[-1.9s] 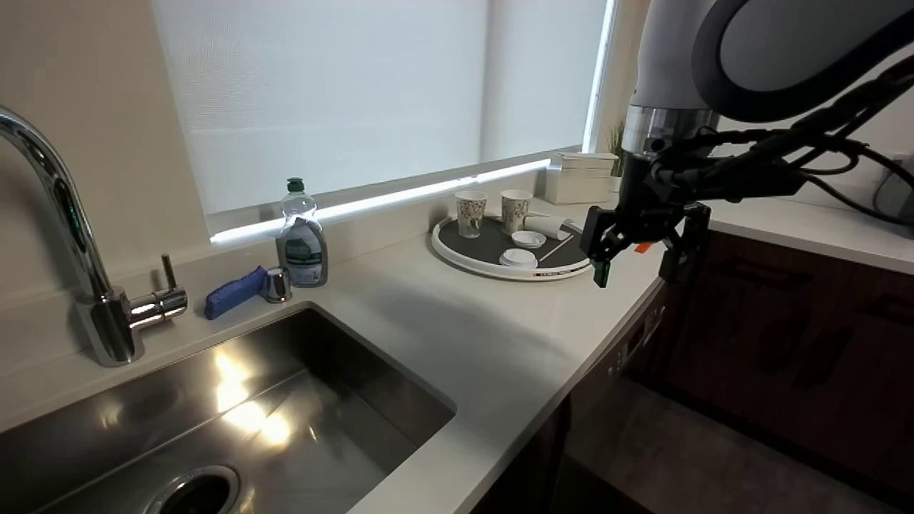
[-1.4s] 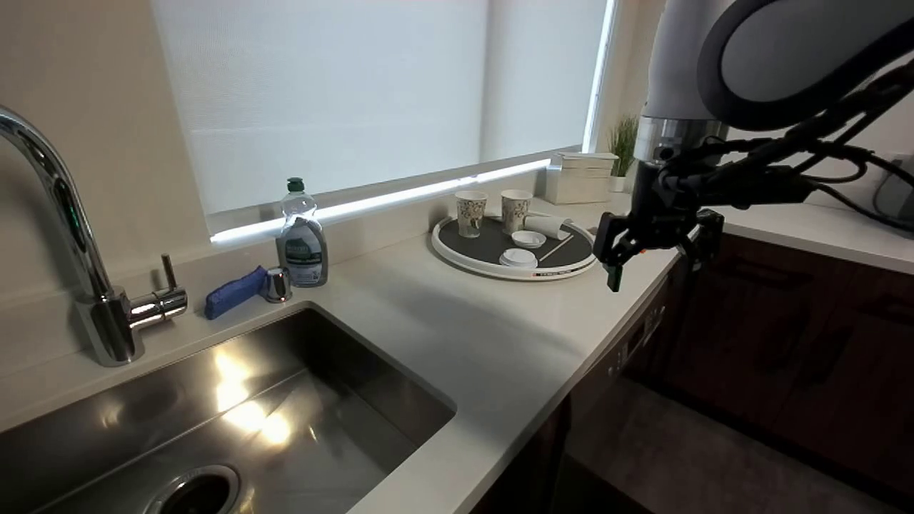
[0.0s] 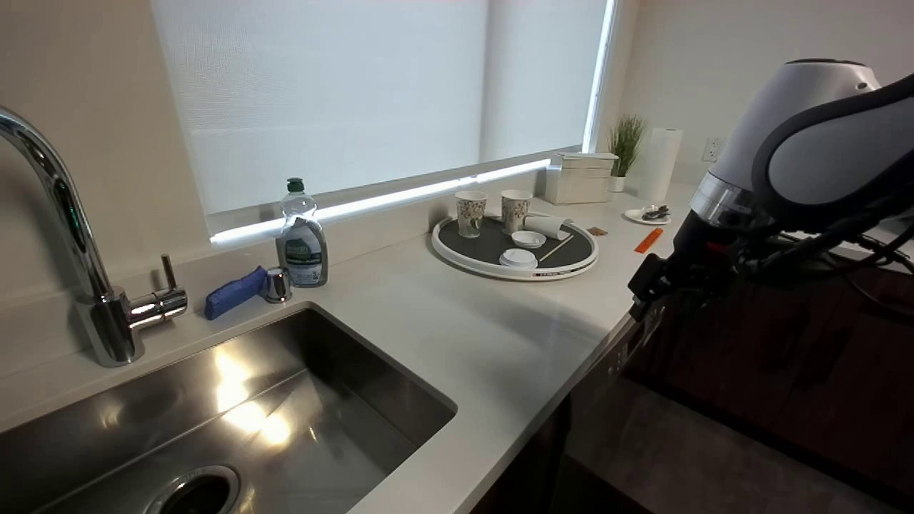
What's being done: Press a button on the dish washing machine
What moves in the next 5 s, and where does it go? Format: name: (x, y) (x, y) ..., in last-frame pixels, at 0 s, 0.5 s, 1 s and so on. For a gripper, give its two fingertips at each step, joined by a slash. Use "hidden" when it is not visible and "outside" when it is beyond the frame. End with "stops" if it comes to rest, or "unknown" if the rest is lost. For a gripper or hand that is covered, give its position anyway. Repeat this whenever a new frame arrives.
gripper: (681, 316)/(636, 318) (701, 323)/(655, 324) (728, 344)/(685, 347) (730, 356)/(695, 365) (727, 358)/(694, 368) (722, 351)/(692, 364) (693, 351)/(669, 366) (689, 351)/(666, 366) (678, 346)/(661, 365) (677, 354)/(661, 372) (665, 367)/(654, 378)

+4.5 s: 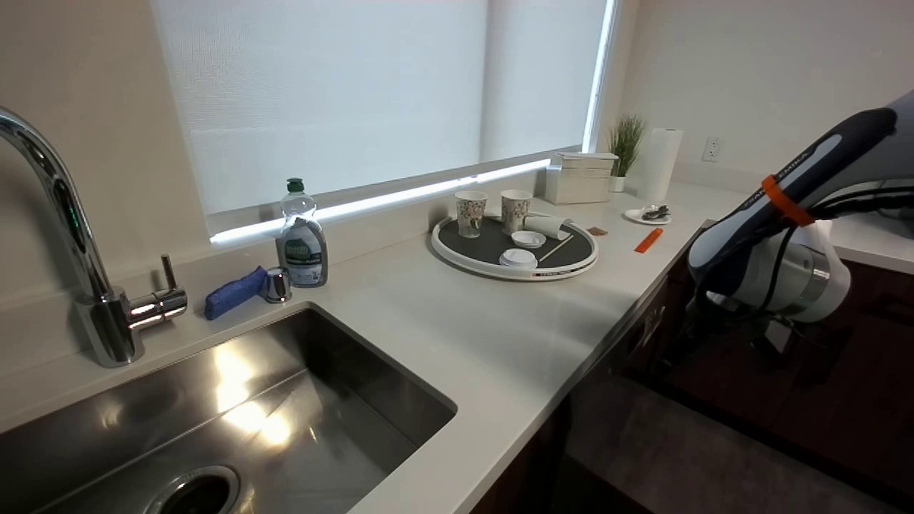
gripper: (677, 354)/(661, 371) (666, 367)/(655, 378) (646, 370)/(645, 372) (636, 368)/(636, 369) (630, 365)/(630, 365) (629, 365)/(629, 365) (630, 370)/(629, 371) (629, 374)/(629, 375) (631, 369)/(631, 369) stops

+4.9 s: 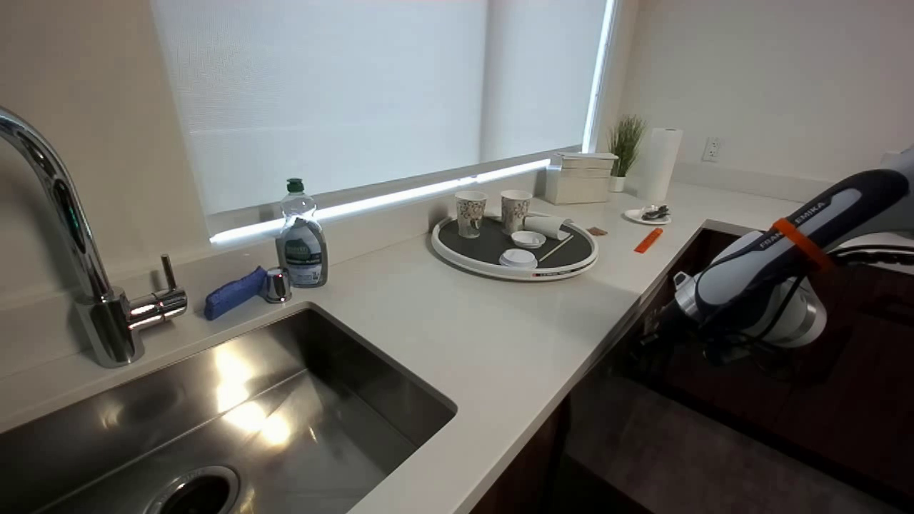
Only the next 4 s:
gripper: (628, 366)/(628, 366) (627, 366)/(627, 366) (628, 364)/(628, 364) (628, 363)/(628, 363) (629, 363)/(629, 363) (634, 368)/(634, 369) (644, 372)/(644, 372) (646, 371)/(646, 371) (655, 372)/(654, 372)

